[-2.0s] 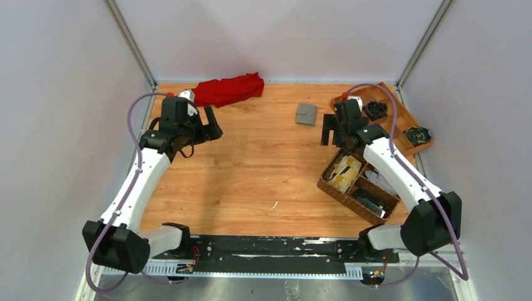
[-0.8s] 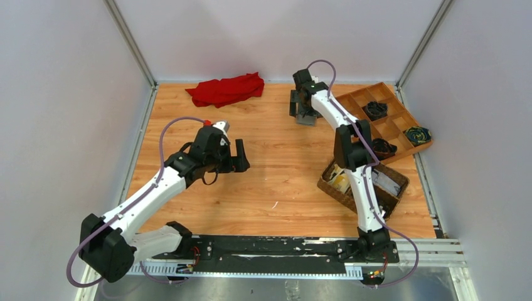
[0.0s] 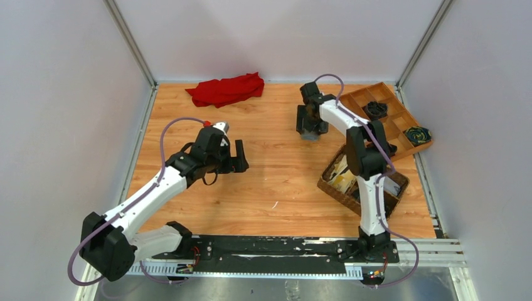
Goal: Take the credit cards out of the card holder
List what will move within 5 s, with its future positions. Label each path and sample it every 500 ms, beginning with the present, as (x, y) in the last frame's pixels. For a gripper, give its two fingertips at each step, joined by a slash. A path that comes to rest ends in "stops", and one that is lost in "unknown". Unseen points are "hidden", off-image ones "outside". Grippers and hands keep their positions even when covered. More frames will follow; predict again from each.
grey card holder: (310, 131) (303, 143) (296, 150) (289, 157) (282, 164) (274, 171) (267, 177) stops
robot's left gripper: (225, 166)/(248, 165) (218, 166)/(241, 164) (223, 170)/(247, 169) (253, 169)/(270, 170) (265, 170)/(276, 171) (269, 171)/(272, 171) (267, 170)/(267, 170) (265, 163)/(265, 163) (264, 157)/(264, 157) (259, 160)/(267, 159) (262, 163)/(273, 166)
robot's right gripper: (300, 130)/(317, 131) (272, 178)/(293, 176) (270, 173)/(292, 170) (296, 159)/(317, 161) (298, 158)/(320, 160) (298, 159)/(320, 161) (297, 160)/(318, 162) (291, 165)/(311, 167) (273, 163)/(287, 166) (274, 165)/(289, 170) (280, 169)/(296, 174)

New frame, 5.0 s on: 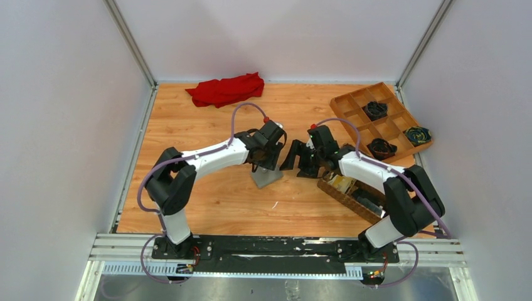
grey card holder: (266, 175) (266, 175) (265, 175) (265, 175) (268, 175) (264, 178) (260, 177) stops
robot's left gripper: (262, 162)/(273, 166) (262, 167)/(267, 169) (264, 168)/(264, 168) (259, 166)/(259, 166) (262, 161)/(262, 161) (262, 163)/(262, 163) (241, 163)/(241, 163) (234, 175)/(234, 175) (228, 176)/(235, 174) (225, 161)/(236, 158) (228, 161)/(238, 157)
robot's right gripper: (280, 168)/(296, 174) (281, 170)/(297, 176) (282, 171)/(298, 177) (278, 170)/(293, 177) (276, 167)/(293, 172) (278, 167)/(294, 171) (282, 169)/(287, 170) (277, 176)/(280, 177) (273, 177)/(275, 178) (268, 176)/(270, 176) (262, 175)/(266, 176)

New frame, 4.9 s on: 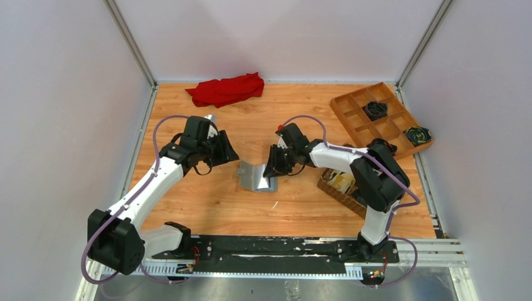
robot's left gripper: (228, 161)/(238, 157) (228, 160)/(238, 156) (226, 152)/(237, 149) (227, 154)/(243, 149) (235, 157)/(248, 153) (251, 158)/(263, 155) (258, 169)/(270, 166) (253, 181)/(263, 178) (250, 180)/(258, 177) stops
robot's right gripper: (263, 175)/(267, 176) (251, 175)/(255, 176) (237, 172)/(242, 173) (237, 176)/(244, 177) (243, 171)/(250, 171) (267, 169)/(275, 169) (278, 174)/(286, 176) (273, 176)/(277, 178) (270, 175)/(272, 176) (267, 177)/(268, 177) (265, 177)/(267, 178)

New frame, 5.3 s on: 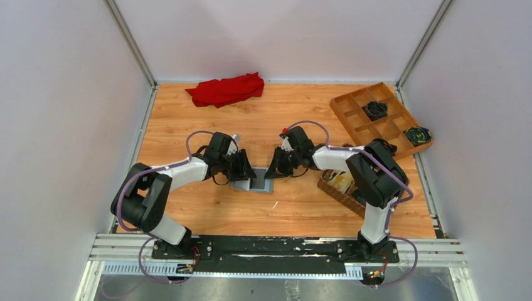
robot's left gripper: (249, 178)/(256, 176) (249, 178)/(255, 176) (250, 178)/(255, 176) (249, 178)/(255, 176) (249, 179)/(255, 177) (249, 179)/(253, 178) (251, 177)/(251, 177) (248, 178)/(248, 178) stops

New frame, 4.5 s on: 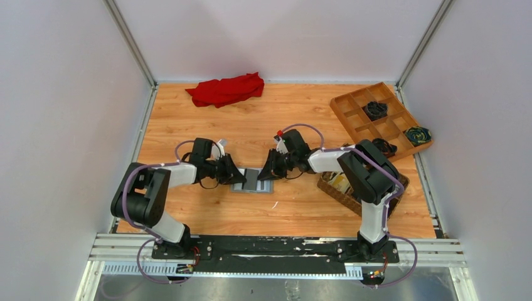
robot's left gripper: (245, 181)/(246, 180) (247, 179)/(247, 179) (247, 180)/(247, 180) (247, 180)/(247, 180) (245, 180)/(245, 180) (240, 178)/(240, 178) (239, 176)/(239, 176) (242, 178)/(244, 177) (243, 178)/(243, 178) (242, 170)/(242, 170) (242, 169)/(242, 169)

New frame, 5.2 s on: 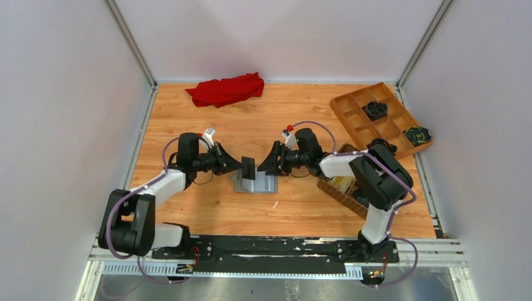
black credit card: (248, 168) (250, 163) (250, 162) (260, 158) (278, 150) hidden hidden hidden hidden (329, 158) (337, 155)
brown wicker basket: (362, 184) (362, 184) (362, 184) (362, 184) (362, 184) (362, 184) (362, 184) (362, 184) (358, 181) (351, 176) (347, 173)
robot's left gripper: (244, 166)/(244, 166) (245, 161)/(245, 161) (245, 160)/(245, 160) (245, 159)/(245, 159) (243, 158)/(248, 152) (243, 157)/(248, 151) (245, 155)/(250, 149) (248, 147)/(253, 140) (250, 149)/(254, 142) (251, 146)/(255, 139) (252, 144)/(256, 137)
robot's right gripper: (257, 170)/(264, 174) (254, 164)/(259, 166) (252, 162)/(255, 166) (253, 163)/(253, 163) (274, 153)/(274, 153) (356, 155)/(356, 155) (379, 155)/(379, 155) (364, 154)/(364, 154) (343, 169)/(343, 169) (330, 156)/(330, 156) (343, 147)/(343, 147)

